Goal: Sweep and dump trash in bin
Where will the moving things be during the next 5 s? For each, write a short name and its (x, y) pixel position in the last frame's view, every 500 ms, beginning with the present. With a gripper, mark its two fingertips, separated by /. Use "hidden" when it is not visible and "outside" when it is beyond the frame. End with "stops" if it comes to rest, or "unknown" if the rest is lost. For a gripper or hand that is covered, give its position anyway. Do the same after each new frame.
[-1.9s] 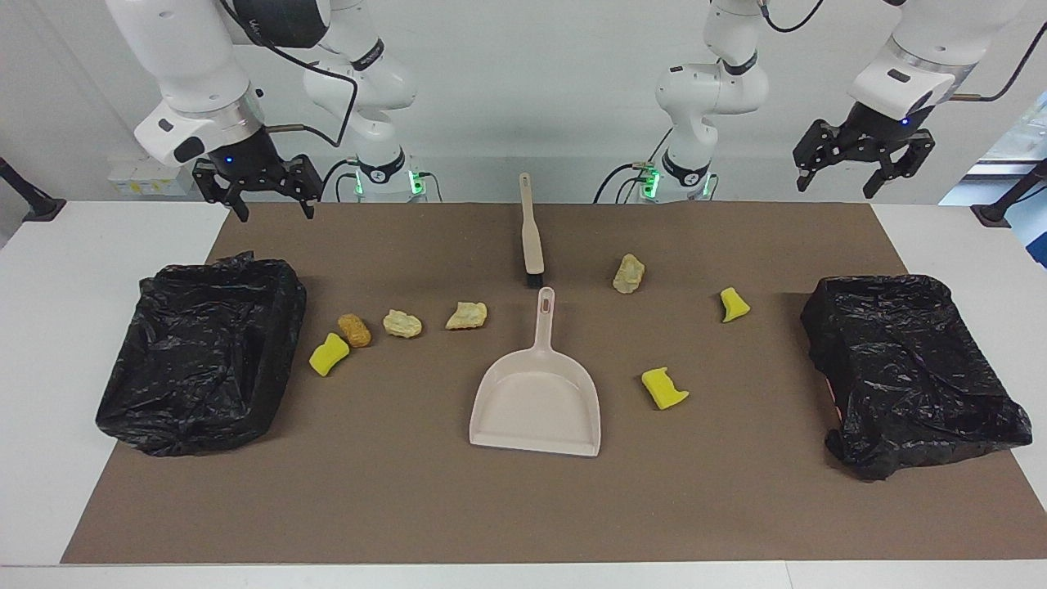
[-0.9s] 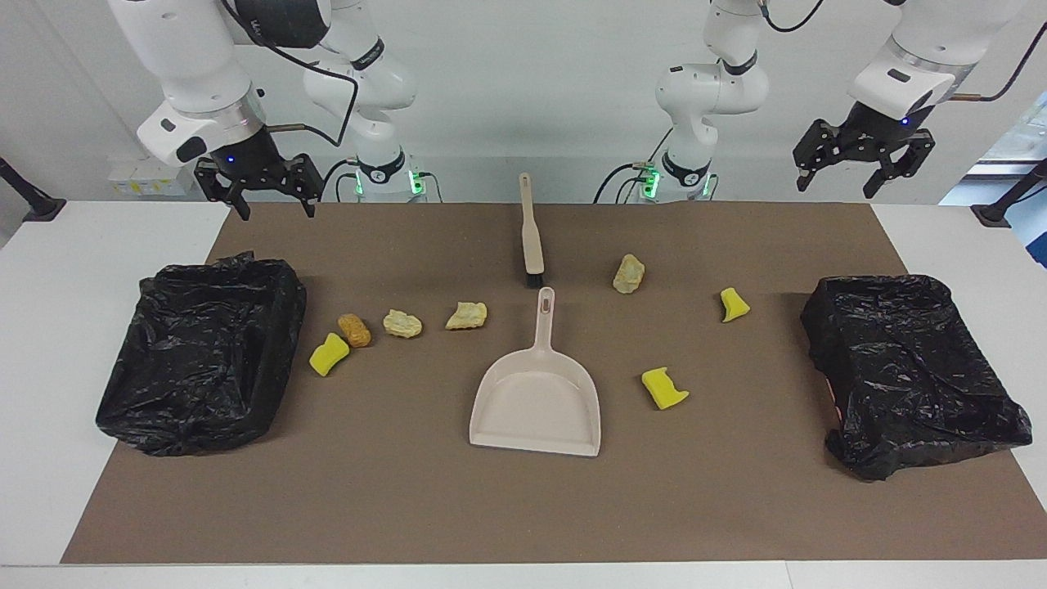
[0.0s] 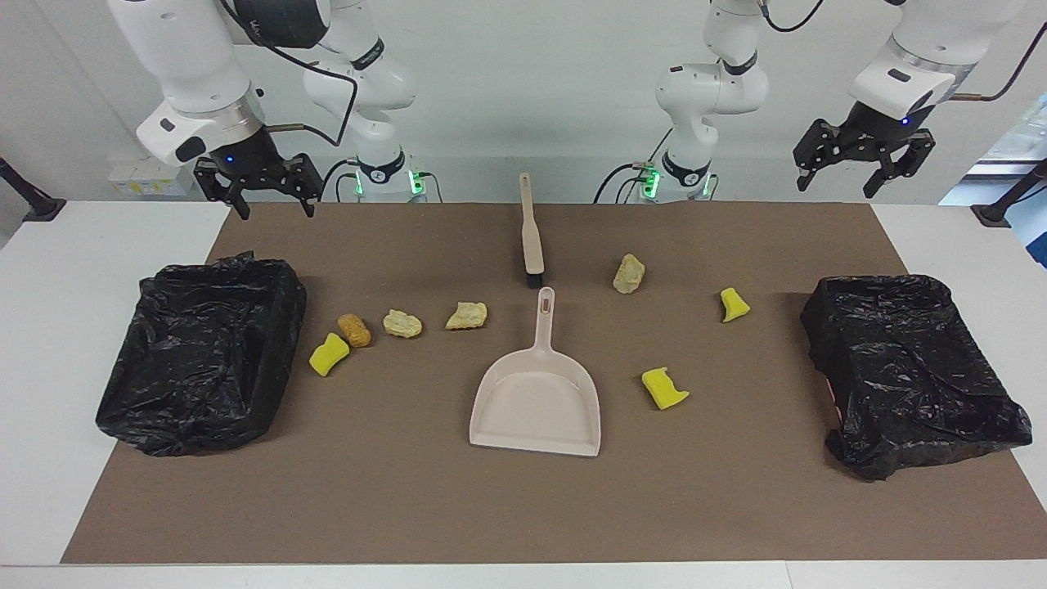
beige hand brush: (532, 236) (532, 236) (532, 236) (532, 236) (532, 236) (532, 236) (532, 236) (532, 236) hidden hidden (651, 255)
robot's left gripper: (806, 187)/(868, 192) (806, 186)/(867, 192) (777, 178)/(837, 186) (694, 175)/(747, 183) (595, 193)/(641, 198) (545, 200)/(586, 203) (509, 203)/(547, 207) (511, 204)/(539, 206) (517, 210)/(534, 211) (557, 202)/(567, 200) (628, 229)/(639, 224)
robot's right gripper: (248, 216)/(308, 214) (249, 216)/(309, 214) (250, 215)/(309, 213) (247, 214)/(307, 213) (254, 223)/(314, 220) (299, 244)/(357, 238) (387, 284)/(440, 282) (463, 306)/(512, 309) (510, 317)/(553, 322) (534, 327)/(562, 329) (535, 328)/(560, 329)

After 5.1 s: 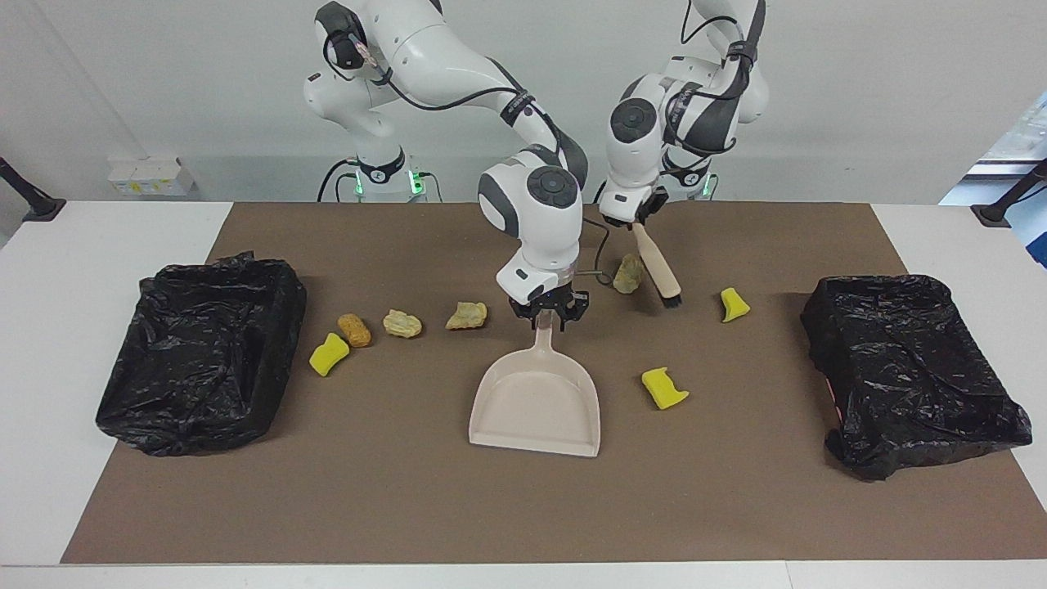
beige dustpan: (537, 391) (539, 389) (545, 381) (524, 360) (507, 331) (507, 314) (520, 313) stops
beige hand brush: (651, 255) (754, 272) (753, 276) (720, 282) (670, 288) (686, 328) (726, 386) (709, 381) (698, 370) (646, 313) (667, 276)
small yellow sponge piece: (735, 304) (735, 304) (735, 304) (705, 304) (644, 303) stops
large yellow sponge piece: (663, 388) (663, 388) (663, 388) (663, 388) (663, 388) (663, 388) (663, 388) (662, 388) (652, 383) (599, 326) (599, 326)
robot's left gripper: (649, 237)/(659, 232) (721, 253)/(730, 245) (732, 257)/(741, 249) (694, 257)/(705, 254) (663, 255)/(674, 257) (682, 288)/(695, 290) (728, 342)/(741, 345) (726, 346)/(738, 352) (705, 319)/(714, 327) (668, 264)/(678, 270) (670, 231)/(682, 229)
robot's right gripper: (528, 328)/(560, 330) (533, 326)/(551, 327) (532, 319)/(547, 317) (458, 302)/(470, 293) (439, 306)/(445, 293) (450, 299)/(451, 287) (463, 305)/(463, 293) stops

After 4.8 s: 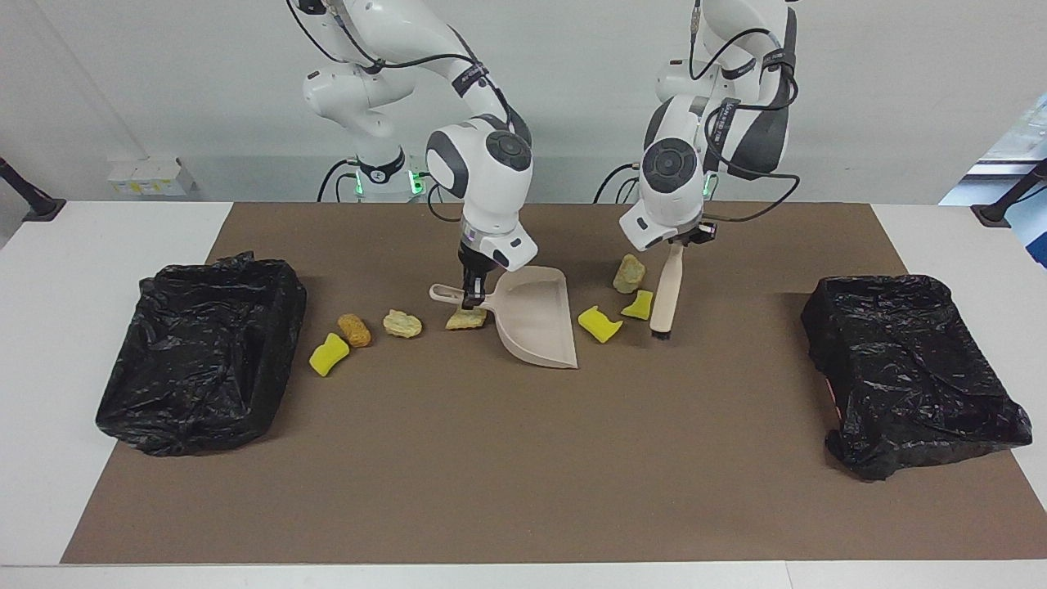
beige dustpan: (525, 314) (527, 312) (528, 311) (532, 311) (533, 311) (529, 312) (520, 309) (426, 301) (341, 299) (214, 315) (126, 329)
beige hand brush: (669, 281) (661, 267) (635, 268) (600, 280) (567, 261) (591, 234) (592, 221) (568, 205) (560, 205) stops
small yellow sponge piece: (638, 306) (637, 306) (626, 317) (600, 332) (552, 322) (559, 328) (550, 324) (459, 316) (373, 313) (247, 329) (171, 344)
large yellow sponge piece: (599, 326) (599, 326) (596, 327) (582, 340) (533, 331) (530, 332) (519, 330) (425, 327) (339, 326) (207, 338) (127, 349)
bread chunk with striped crust: (628, 273) (627, 274) (606, 283) (578, 291) (543, 292) (543, 294) (532, 290) (442, 281) (359, 278) (240, 294) (178, 307)
robot's left gripper: (673, 238)/(686, 239) (639, 233)/(650, 230) (604, 248)/(614, 245) (556, 248)/(567, 248) (555, 226)/(566, 226) (583, 198)/(594, 199) (572, 185)/(583, 184) (552, 177)/(561, 177) (547, 182)/(557, 182) (547, 184)/(561, 183) (549, 196)/(579, 196)
robot's right gripper: (468, 309)/(467, 297) (469, 308)/(468, 296) (471, 309)/(470, 297) (475, 309)/(475, 298) (476, 310)/(475, 298) (471, 311)/(471, 300) (429, 312)/(429, 300) (348, 315)/(347, 301) (216, 319)/(217, 305) (90, 321)/(96, 307) (8, 318)/(14, 304)

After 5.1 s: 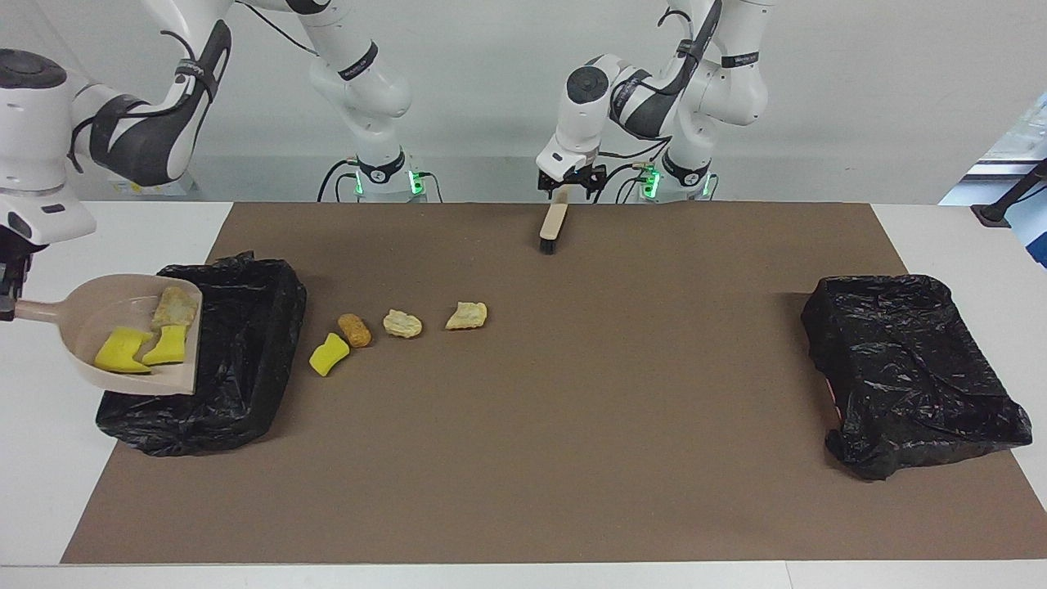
beige dustpan: (119, 330) (100, 339) (92, 325) (99, 299) (96, 284) (100, 285) (96, 277) (104, 277) (87, 270) (151, 278) (261, 276)
small yellow sponge piece: (167, 345) (154, 359) (185, 358) stops
large yellow sponge piece: (123, 350) (114, 359) (122, 346) (133, 323) (134, 307) (142, 305) (145, 297) (167, 307) (190, 356) (197, 357) (198, 353)
bread chunk with striped crust: (175, 308) (157, 319) (211, 322) (213, 323) (213, 324) (213, 324) (213, 324) (213, 324) (213, 324) hidden (213, 324)
robot's left gripper: (550, 198)/(584, 198) (593, 215)/(637, 217) (687, 192)/(741, 198) (758, 184)/(820, 189) (776, 183)/(838, 189) (780, 181)/(841, 187) stops
robot's right gripper: (1, 318)/(7, 304) outside outside outside outside/(4, 225) outside outside (15, 240)/(22, 226) outside (35, 238)/(43, 225) (164, 258)/(171, 244)

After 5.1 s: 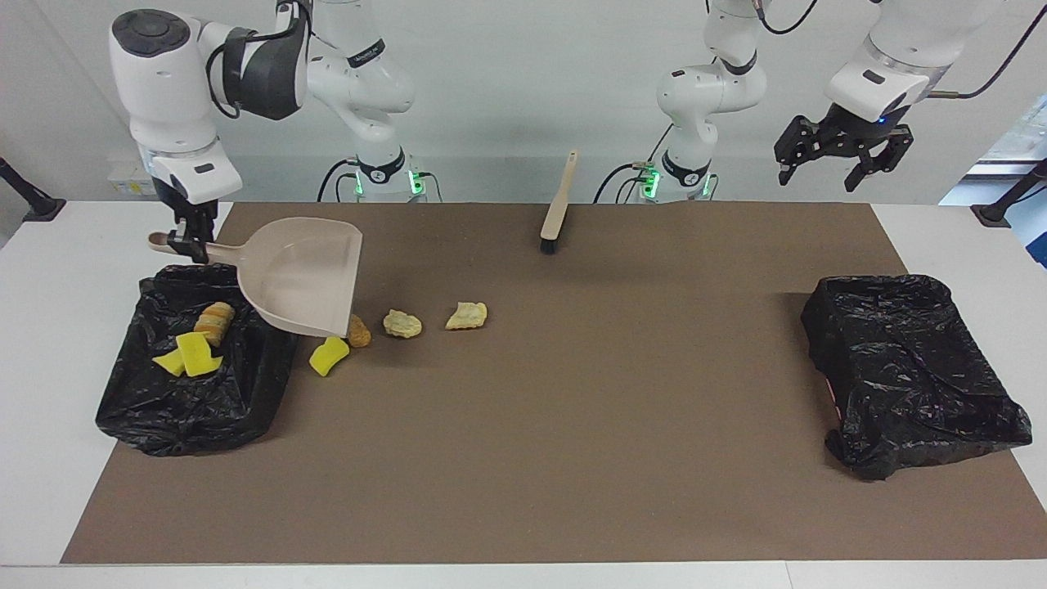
beige dustpan: (293, 273) (406, 299) (475, 346) (512, 366) (542, 378) (553, 386) stops
robot's left gripper: (787, 181)/(849, 186) (787, 181)/(849, 186) (787, 181)/(849, 186) (787, 181)/(849, 186) (787, 181)/(849, 186) (787, 181)/(849, 186) (787, 181)/(849, 186) (783, 180)/(844, 186) (752, 199)/(813, 206) (642, 252)/(696, 257) (563, 287)/(612, 290)
robot's right gripper: (201, 262)/(207, 249) (332, 289)/(339, 276) (408, 301)/(421, 291) (470, 303)/(485, 298) (527, 315)/(541, 314) (530, 323)/(559, 322) (514, 303)/(560, 303) (509, 251)/(553, 256) (534, 203)/(574, 207) (548, 184)/(585, 189) (547, 175)/(581, 180)

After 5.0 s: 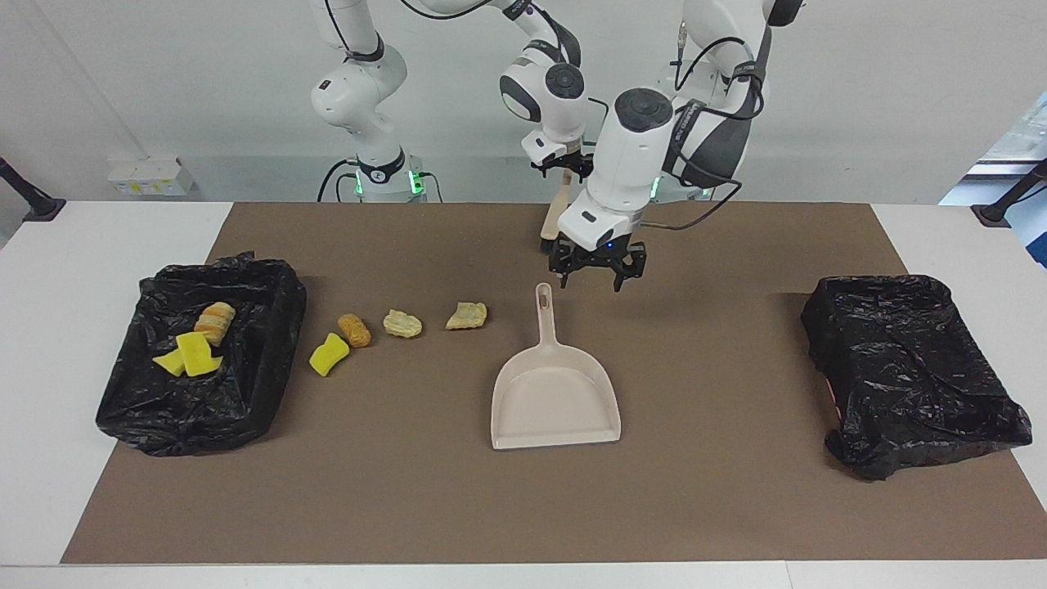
beige dustpan: (553, 386) (553, 386) (553, 386) (555, 385) (557, 377) (551, 350) (550, 329) (538, 311) (537, 304) (540, 298) (541, 296)
beige hand brush: (558, 206) hidden hidden hidden (479, 261) (415, 280) (343, 298) (308, 310) (332, 317) (394, 311) (477, 286)
yellow sponge piece: (329, 353) (329, 353) (329, 353) (329, 353) (329, 353) (329, 353) (329, 353) (330, 353) (347, 349) (409, 340) (501, 317)
brown bread nugget: (353, 330) (353, 330) (353, 330) (353, 330) (353, 330) (353, 330) (353, 330) (353, 330) (367, 328) (419, 321) (511, 291)
pale oval bread piece: (402, 324) (402, 324) (402, 324) (402, 324) (402, 324) (402, 324) (402, 324) (402, 324) (410, 321) (438, 308) (493, 277)
pale wedge-shaped bread piece: (468, 316) (468, 316) (468, 316) (468, 316) (468, 316) (468, 316) (468, 316) (468, 316) (468, 316) (468, 316) (533, 305)
robot's left gripper: (567, 285)/(616, 288) (533, 309)/(579, 310) (529, 324)/(573, 322) (539, 326)/(561, 325) (558, 321)/(573, 322) (591, 293)/(603, 301) (603, 284)/(612, 295) (591, 278)/(596, 288) (590, 273)/(595, 284) (594, 267)/(599, 277) (596, 265)/(601, 275)
robot's right gripper: (547, 176)/(580, 181) (560, 178)/(573, 180) (561, 196)/(570, 197) (538, 217)/(548, 219) (491, 223)/(502, 225) (423, 242)/(434, 243) (338, 261)/(351, 261) (298, 273)/(310, 273) (315, 284)/(327, 283) (386, 278)/(398, 277) (467, 255)/(478, 253)

